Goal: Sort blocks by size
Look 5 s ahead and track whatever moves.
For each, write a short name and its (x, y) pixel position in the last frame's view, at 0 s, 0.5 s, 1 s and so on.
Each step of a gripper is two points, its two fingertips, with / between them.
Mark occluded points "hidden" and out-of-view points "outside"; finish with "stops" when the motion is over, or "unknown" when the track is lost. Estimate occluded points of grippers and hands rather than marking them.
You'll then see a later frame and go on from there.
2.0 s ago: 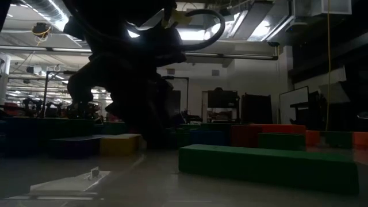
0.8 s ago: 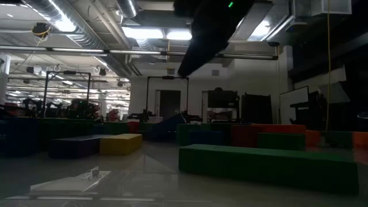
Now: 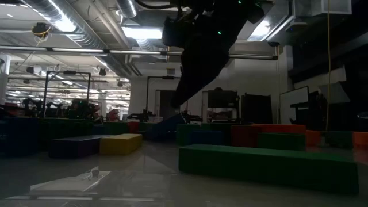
long blue block: (166, 127) (166, 127) (154, 121) (99, 38) (90, 9) (64, 28) (60, 45) hidden hidden hidden hidden
robot's left gripper: outside outside outside outside outside (26, 23)/(16, 6) (29, 21)/(20, 5) (55, 17)/(45, 4) (76, 44)/(58, 38) (82, 80)/(60, 76) (81, 107)/(55, 107)
robot's right gripper: (172, 103)/(174, 103) (171, 125)/(174, 122) (163, 119)/(165, 119) (99, 33)/(105, 41) outside outside outside (51, 18)/(64, 37) (161, 14)/(160, 30) (227, 44)/(220, 51) (255, 43)/(246, 50)

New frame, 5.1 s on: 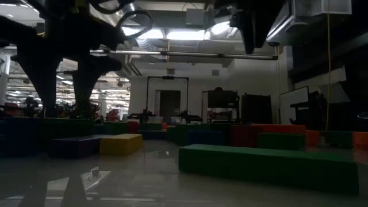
robot's left gripper: (81, 112)/(54, 112) (91, 131)/(68, 134) (81, 139)/(67, 140) (83, 98)/(73, 96) (44, 31)/(32, 16) outside outside outside outside outside outside
robot's right gripper: (259, 45)/(250, 51) (287, 71)/(278, 75) (298, 62)/(280, 74) (276, 74)/(267, 84) (283, 94)/(272, 95) (284, 117)/(271, 116) (284, 117)/(269, 116) (283, 128)/(268, 128) (275, 124)/(263, 124) (278, 118)/(265, 120) (282, 138)/(267, 138)

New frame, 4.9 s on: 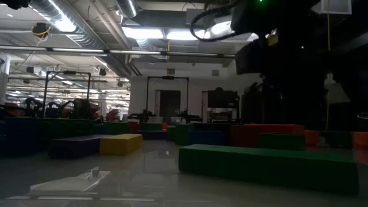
green block: hidden hidden (282, 83) (357, 28) hidden hidden hidden hidden hidden hidden hidden
short green block: (116, 129) (116, 129) (116, 129) (116, 129) (116, 129) (116, 129) (116, 129) (121, 129) (127, 130) (145, 106) (176, 55)
robot's left gripper: outside outside (77, 54)/(73, 39) (130, 55)/(131, 46) (134, 80)/(138, 74) (111, 116)/(114, 113) (110, 126)/(114, 125) (125, 128)/(128, 126) (129, 138)/(134, 137) (135, 130)/(138, 128) (210, 27)/(209, 6)
robot's right gripper: (284, 135)/(269, 135) (277, 141)/(267, 140) (296, 84)/(282, 89) outside outside outside outside outside outside outside outside

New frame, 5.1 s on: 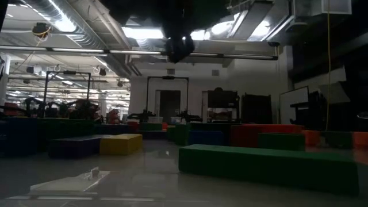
short green block: (180, 48) (184, 32) (190, 17) (189, 16) (178, 42) (166, 66) hidden hidden hidden hidden hidden
long purple block: (114, 130) (114, 130) (114, 130) (114, 130) (114, 130) (114, 130) (114, 130) (114, 130) (114, 130) (114, 126) (115, 120)
robot's left gripper: (216, 16)/outside outside outside outside (202, 38)/(188, 2) (175, 81)/(164, 61) (169, 88)/(159, 70) (123, 102)/(115, 99) (101, 121)/(94, 121) (108, 131)/(103, 133) (106, 135)/(104, 135)
robot's right gripper: outside outside outside outside outside outside outside outside outside (274, 25)/(266, 37) (252, 83)/(256, 88)

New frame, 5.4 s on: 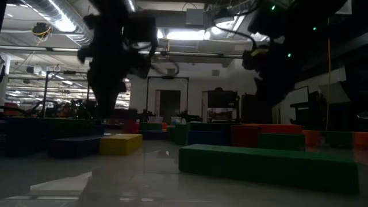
long purple block: (116, 114) (65, 58) hidden hidden hidden hidden hidden hidden hidden hidden hidden
long dark green block: hidden hidden hidden hidden (207, 85) (175, 30) (171, 14) (152, 5) hidden hidden hidden
robot's left gripper: (108, 117)/(107, 117) (64, 55)/(61, 51) outside outside (16, 30)/outside (90, 17)/(92, 14) (154, 10)/(157, 2) (170, 16)/(173, 8) (131, 7)/(129, 1) outside outside
robot's right gripper: (251, 115)/(255, 115) (250, 119)/(253, 119) (253, 133)/(255, 132) (252, 137)/(253, 136) (201, 83)/(203, 86) (170, 27)/(171, 35) (172, 15)/(170, 21) (172, 13)/(170, 19) (177, 34)/(176, 40) (221, 92)/(221, 95) (237, 105)/(238, 108)

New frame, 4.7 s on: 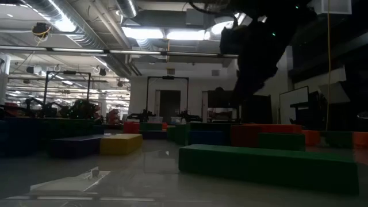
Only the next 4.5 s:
robot's left gripper: outside outside outside outside outside outside outside outside (82, 26)/(70, 10) (136, 22)/(125, 25)
robot's right gripper: (232, 102)/(232, 105) (237, 108)/(238, 110) (243, 133)/(245, 133) (240, 131)/(241, 131) (241, 128)/(244, 128) (238, 125)/(241, 124) (240, 129)/(243, 128) (241, 141)/(243, 139) (216, 112)/(218, 112) (178, 53)/(180, 59)

